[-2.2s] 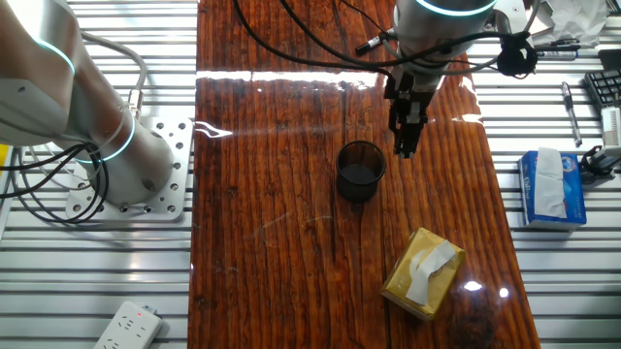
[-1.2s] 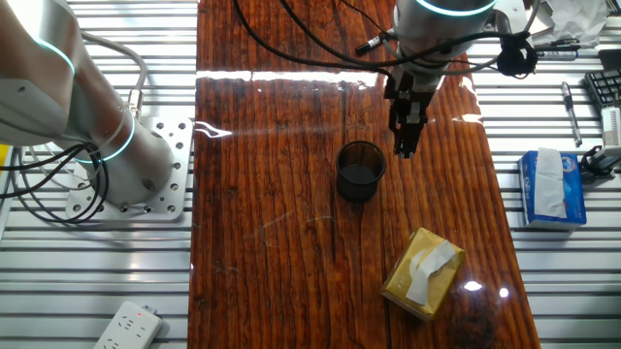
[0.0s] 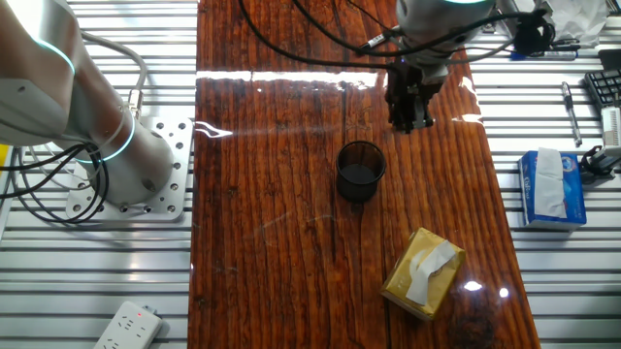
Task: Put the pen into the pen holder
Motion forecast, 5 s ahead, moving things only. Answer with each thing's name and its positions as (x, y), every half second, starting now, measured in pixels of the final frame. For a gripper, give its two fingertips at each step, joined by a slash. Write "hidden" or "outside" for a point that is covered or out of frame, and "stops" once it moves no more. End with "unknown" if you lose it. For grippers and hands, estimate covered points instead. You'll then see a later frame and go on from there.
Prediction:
gripper: (394, 119)/(398, 134) (396, 126)/(396, 126) (397, 122)/(397, 122) (400, 106)/(400, 106) (403, 104)/(403, 104) (403, 104)/(403, 104) (402, 104)/(402, 104) (402, 104)/(402, 104) (402, 104)/(402, 104) (402, 103)/(402, 103) (387, 82)/(387, 82)

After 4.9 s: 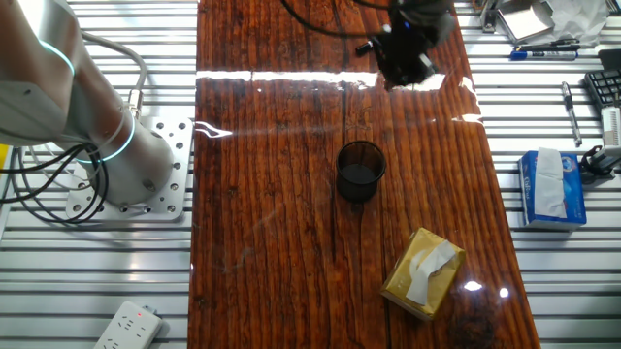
gripper: (390, 88)/(390, 88) (380, 53)/(380, 53) (377, 26)/(377, 26) (374, 34)/(374, 34) (372, 38)/(373, 40) (368, 39)/(372, 46) (365, 42)/(369, 49) (363, 43)/(367, 50) stops

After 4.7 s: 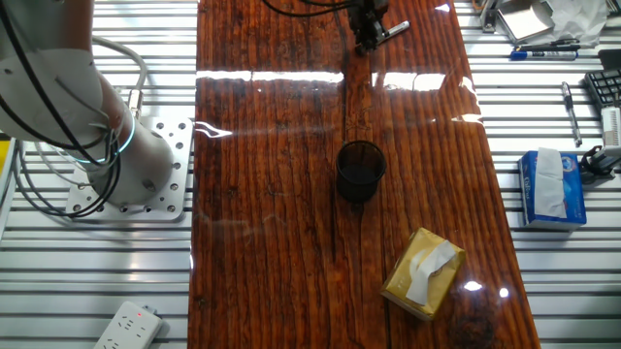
white marker pen with black cap: (382, 38) (382, 38) (383, 38) (388, 31) (394, 25) (396, 28) (395, 41) (400, 45) (406, 43) (401, 52) (395, 61)
gripper: (360, 45)/(365, 51) (360, 45)/(365, 51) (362, 46)/(365, 50) (368, 40)/(371, 44) (373, 32)/(377, 36) (375, 38)/(379, 43) (372, 56)/(377, 61) (383, 57)/(388, 62) (392, 52)/(397, 57) (386, 57)/(392, 62) (379, 70)/(384, 76)

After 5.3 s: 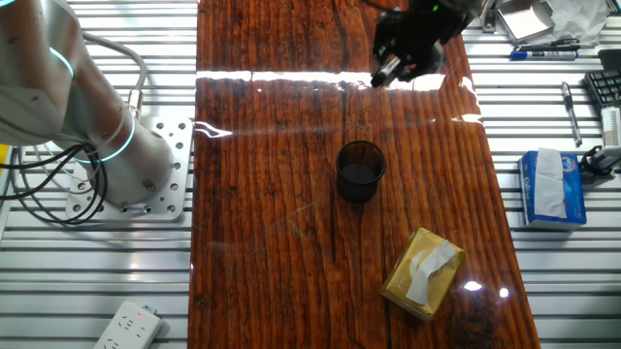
white marker pen with black cap: (392, 66) (388, 71) (385, 76) (381, 80) stops
gripper: (376, 80)/(381, 85) (366, 94)/(372, 99) stops

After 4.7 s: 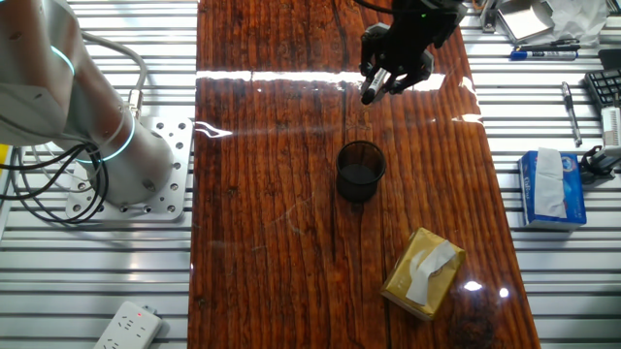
white marker pen with black cap: (380, 80) (379, 80) (379, 80) (376, 94) (372, 108) (369, 122) (367, 143) (366, 154) (369, 158) (373, 169) (376, 172)
gripper: (367, 95)/(373, 99) (366, 95)/(373, 99) (366, 96)/(373, 100) (362, 102)/(369, 105) (358, 118)/(365, 121) (355, 140)/(362, 143) (353, 163)/(360, 166) (354, 170)/(362, 173) (353, 177)/(361, 180) (361, 187)/(369, 189) (367, 186)/(375, 189)

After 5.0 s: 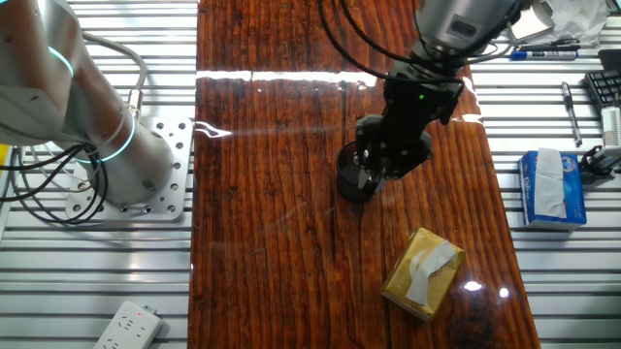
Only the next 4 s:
white marker pen with black cap: (376, 172) (377, 172) (376, 172) (362, 164) stops

